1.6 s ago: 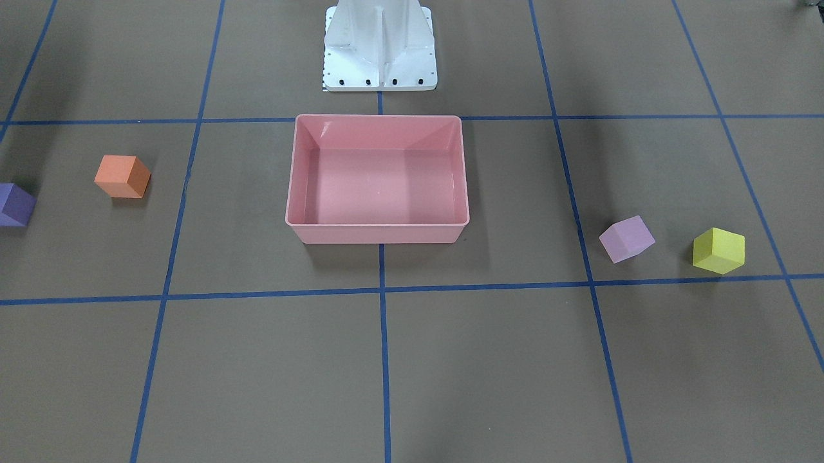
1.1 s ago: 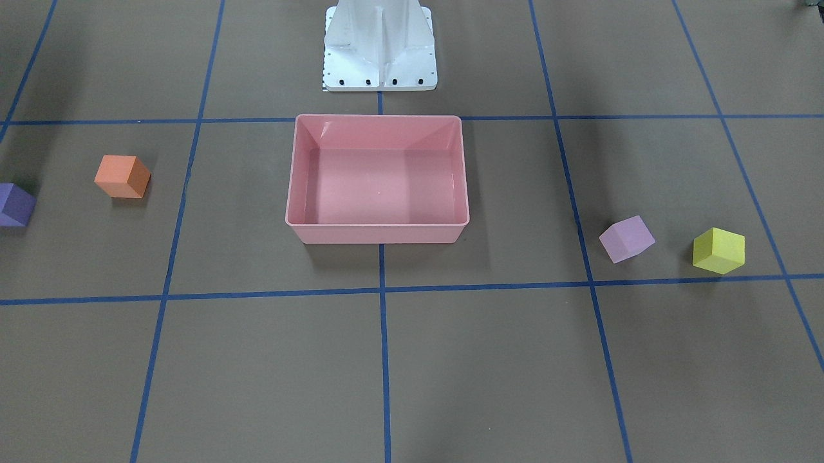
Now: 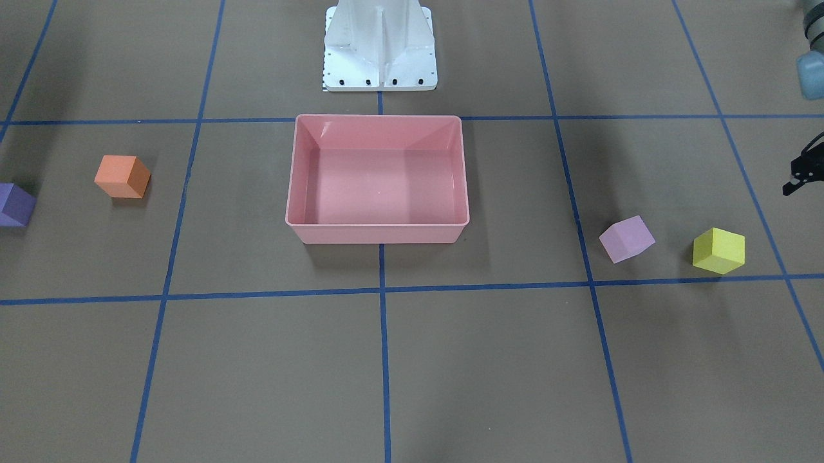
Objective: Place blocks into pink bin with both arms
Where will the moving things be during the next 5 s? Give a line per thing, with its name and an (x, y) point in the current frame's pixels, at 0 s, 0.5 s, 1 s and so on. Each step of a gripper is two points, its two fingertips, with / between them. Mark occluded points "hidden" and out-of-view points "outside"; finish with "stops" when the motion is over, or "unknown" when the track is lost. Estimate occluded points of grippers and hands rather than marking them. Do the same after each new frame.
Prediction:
yellow block: (718, 251) (718, 251) (718, 251) (718, 251) (712, 248) (697, 242) (682, 235) (616, 213) (496, 181) (401, 174) (346, 170)
robot's left gripper: outside/(787, 191) (772, 236)/(730, 214) (749, 241)/(708, 222) (755, 251)/(712, 233) (735, 254)/(694, 237) (725, 260)/(691, 244) (707, 257)/(679, 244) (637, 219)/(609, 209) (490, 178)/(463, 169) (395, 144)/(360, 134) (390, 139)/(348, 126)
robot's right gripper: outside outside outside outside outside outside outside outside outside outside (13, 167)/outside

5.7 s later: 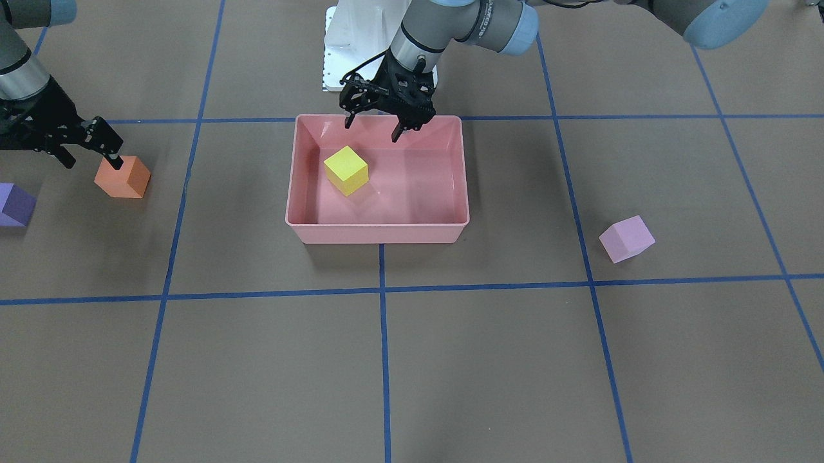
orange block: (122, 176) (122, 176) (122, 176) (122, 176) (129, 177) (140, 170) (167, 163) (243, 155) (320, 148) (361, 147) (370, 153)
robot's left gripper: (391, 140)/(349, 127) (393, 141)/(350, 128) (393, 141)/(350, 128) (395, 142)/(352, 129) (398, 144)/(356, 131) (449, 143)/(405, 126) (554, 157)/(510, 136) (636, 179)/(590, 157) (709, 210)/(663, 184) (720, 220)/(673, 196) (711, 233)/(665, 219)
robot's right gripper: (114, 167)/(70, 166) (132, 169)/(88, 167) (133, 172)/(89, 169) (137, 174)/(93, 172) (144, 177)/(113, 175) (145, 171)/(117, 170) (186, 159)/(155, 155) (284, 147)/(252, 138) (367, 150)/(337, 139) (412, 151)/(370, 133) (366, 159)/(322, 144)

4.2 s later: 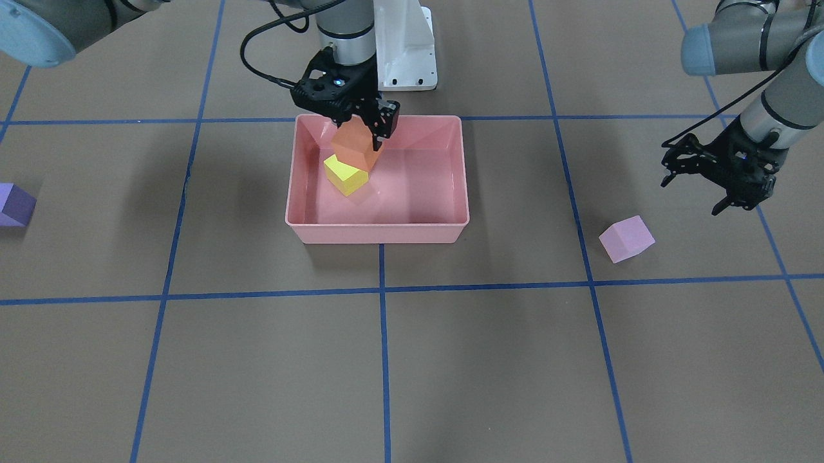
orange block: (357, 144) (366, 150) (375, 155) (381, 159) stops
light pink block: (627, 239) (627, 239) (627, 239) (627, 239) (627, 239) (627, 239) (627, 239) (627, 238) (627, 237) (609, 228) (533, 194)
robot's left gripper: (718, 217)/(672, 191) (718, 223)/(670, 202) (701, 236)/(658, 230) (663, 222)/(628, 229) (646, 220)/(613, 229) (641, 224)/(606, 232) (632, 224)/(597, 233) (632, 231)/(601, 238) (642, 235)/(611, 240) (630, 231)/(606, 234) (571, 195)/(542, 199)
robot's right gripper: (397, 150)/(363, 137) (400, 155)/(358, 138) (334, 163)/(287, 149) (245, 179)/(190, 170) (161, 190)/(101, 186) (152, 191)/(92, 188) (147, 193)/(87, 189) (140, 193)/(79, 190) (139, 192)/(78, 190) (121, 193)/(59, 193) (49, 188)/outside

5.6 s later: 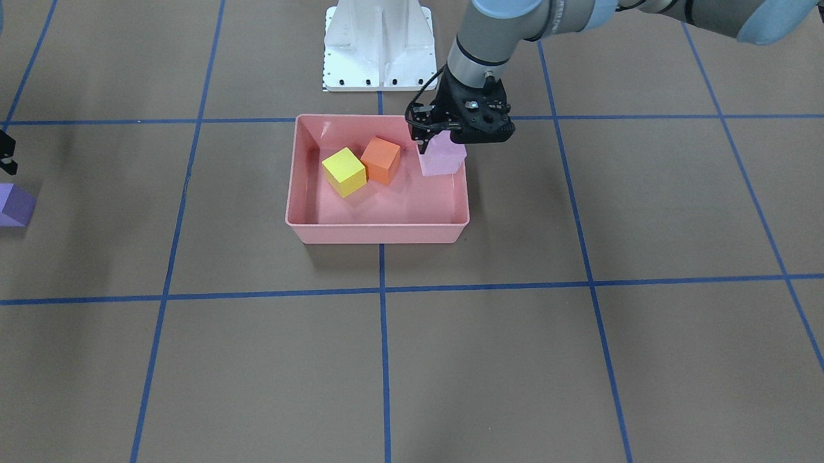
light pink block: (442, 153) (423, 168) (406, 183) stops
dark purple block: (12, 205) (12, 205) (12, 205) (12, 205) (12, 205) (12, 205) (23, 205) (98, 193) (201, 177) (254, 184) (294, 197)
robot's left gripper: (448, 148)/(417, 149) (444, 140)/(397, 140) (443, 139)/(396, 138) (444, 138)/(397, 138) (445, 139)/(398, 139) (447, 140)/(400, 140) (523, 147)/(472, 142) (708, 172)/(649, 155) outside/(806, 161) outside outside/(821, 151)
robot's right gripper: (6, 167)/outside outside outside (14, 196)/outside (20, 197)/outside (33, 205)/outside (40, 206)/(10, 206) (68, 194)/(37, 191) (197, 185)/(168, 178) (322, 169)/(294, 160) (339, 175)/(293, 160)

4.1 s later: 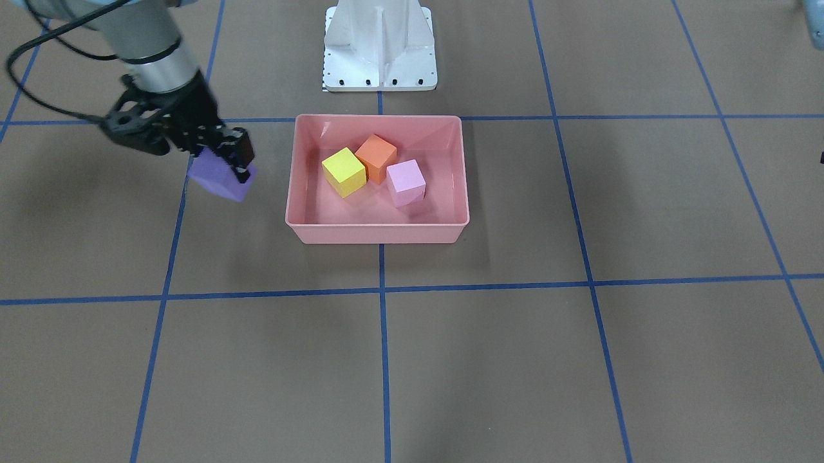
dark purple block: (223, 174) (263, 187) (303, 200) (332, 210) stops
robot's left gripper: outside/(822, 160) outside outside/(821, 151) outside outside outside stops
robot's right gripper: (231, 181)/(203, 173) (334, 170)/(302, 158) (328, 180)/(282, 165) (204, 211)/(148, 200) (22, 210)/outside outside outside outside stops

